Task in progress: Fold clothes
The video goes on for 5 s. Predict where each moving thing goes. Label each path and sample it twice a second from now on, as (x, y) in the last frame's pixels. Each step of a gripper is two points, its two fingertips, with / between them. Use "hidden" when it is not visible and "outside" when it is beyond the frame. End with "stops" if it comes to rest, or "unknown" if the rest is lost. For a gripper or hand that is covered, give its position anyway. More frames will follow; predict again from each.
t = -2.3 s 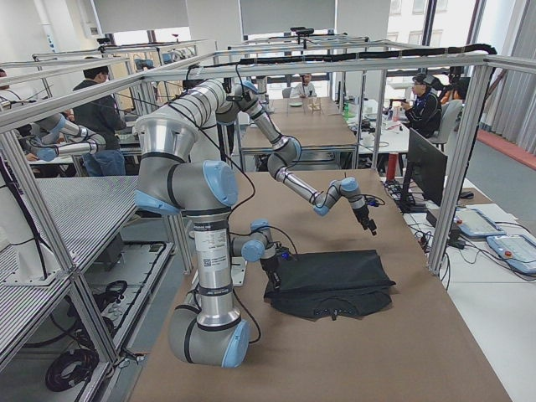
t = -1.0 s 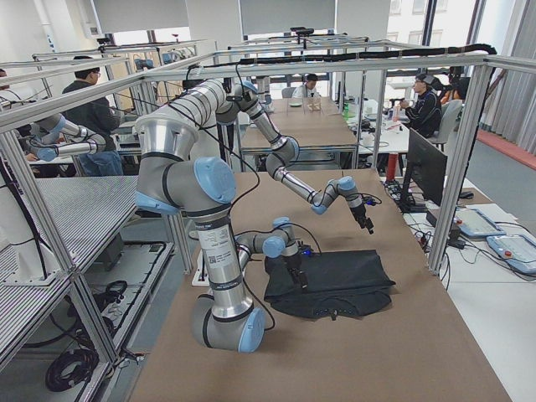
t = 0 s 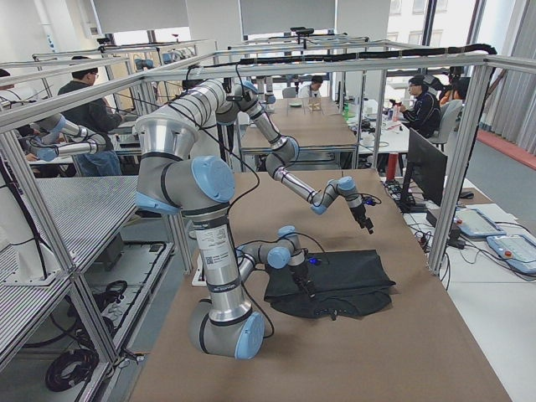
left gripper: (311, 299)/(315, 294) (318, 305)/(323, 300) (331, 300)/(336, 295) (344, 296)/(348, 291) (331, 294)/(332, 289) (315, 292)/(312, 288) (300, 293)/(295, 289) (288, 298)/(283, 294) (276, 302)/(271, 299) (271, 301)/(267, 298) (272, 296)/(269, 294)

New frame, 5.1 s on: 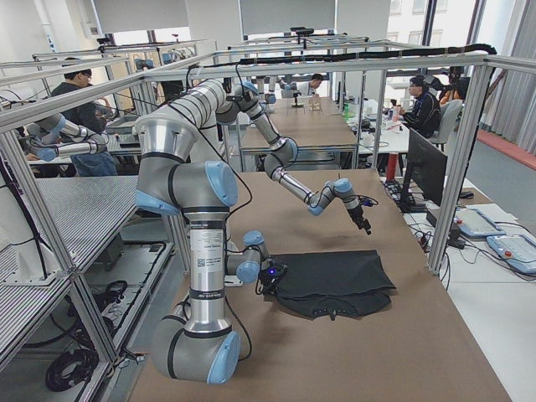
black T-shirt: (330, 283) (327, 284) (325, 284) (325, 284) (325, 284) (324, 284) (324, 283) (329, 282) (336, 281) (345, 281) (350, 281)
left gripper: (272, 296)/(269, 294) (269, 293)/(266, 291) (266, 290)/(264, 288) (266, 290)/(264, 289) (266, 291)/(264, 289) (266, 291)/(264, 289) (270, 285)/(267, 284) (292, 276)/(289, 274) (323, 278)/(320, 276) (360, 290)/(357, 288) (388, 303)/(386, 301)
right gripper: (369, 234)/(360, 229) (336, 235)/(328, 233) (305, 236)/(296, 237) (291, 242)/(284, 242) (278, 247)/(272, 248) (267, 251)/(262, 252) (271, 242)/(269, 242) (294, 228)/(292, 228) (322, 226)/(320, 226) (355, 236)/(352, 235) (376, 237)/(373, 235)

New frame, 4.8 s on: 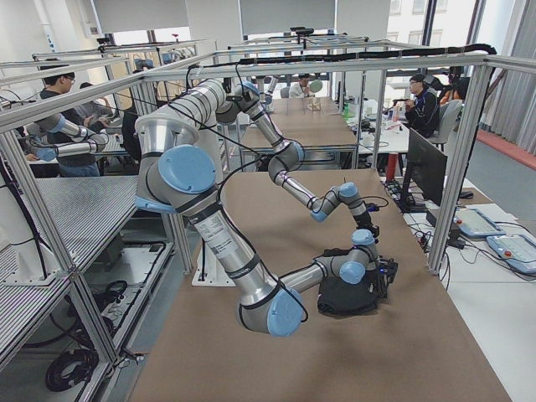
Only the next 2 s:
left gripper: (384, 297)/(381, 296) (395, 312)/(395, 309) (406, 327)/(408, 323) outside outside
right gripper: (376, 242)/(373, 241) (376, 228)/(373, 226) (376, 214)/(373, 210) (366, 194)/(363, 191) (350, 171)/(345, 170)

